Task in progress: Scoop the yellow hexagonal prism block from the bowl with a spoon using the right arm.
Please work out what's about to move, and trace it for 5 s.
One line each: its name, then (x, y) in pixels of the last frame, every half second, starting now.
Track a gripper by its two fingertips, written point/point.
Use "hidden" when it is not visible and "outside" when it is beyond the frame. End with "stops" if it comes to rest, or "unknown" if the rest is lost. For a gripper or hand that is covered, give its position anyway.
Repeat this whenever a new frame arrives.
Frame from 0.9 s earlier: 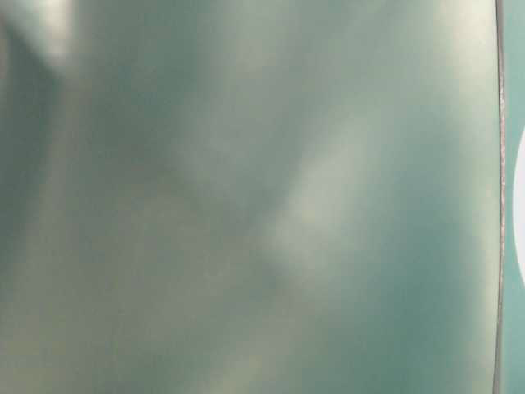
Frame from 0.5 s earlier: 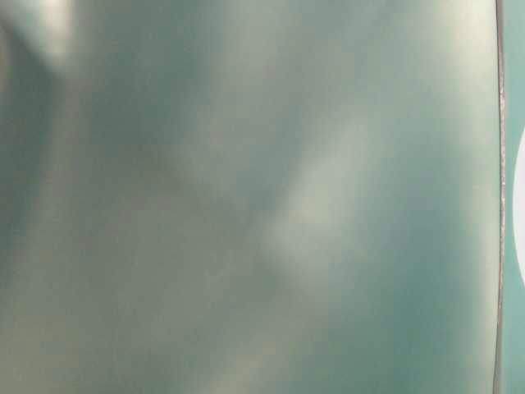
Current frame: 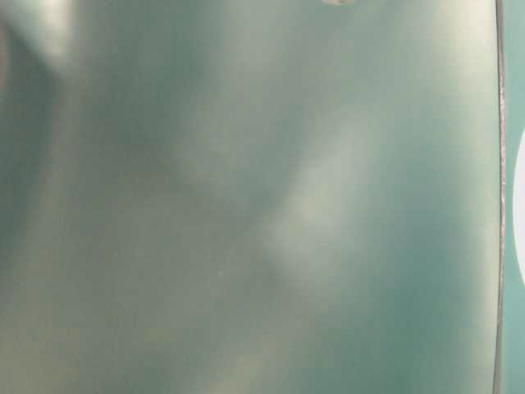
red plastic spoon: hidden hidden hidden hidden hidden (495, 51) (490, 68) (482, 96) (493, 100) (500, 108) (494, 142)
robot gripper: outside outside outside outside outside outside outside (474, 98)/(474, 91) (504, 102)/(503, 96) (523, 117)/(522, 111) (523, 159)/(523, 152)

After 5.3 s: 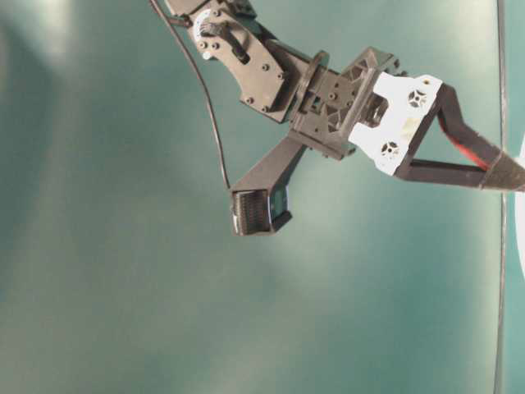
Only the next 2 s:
red plastic spoon: (489, 166) (480, 205) (397, 229) (278, 206) (242, 179)
yellow hexagonal prism block: hidden (520, 292) (407, 286) (278, 236) (242, 209)
robot gripper: (523, 186)/(523, 180) (475, 197)/(480, 191) (378, 194)/(389, 187) (266, 160)/(282, 157) (229, 128)/(246, 127)

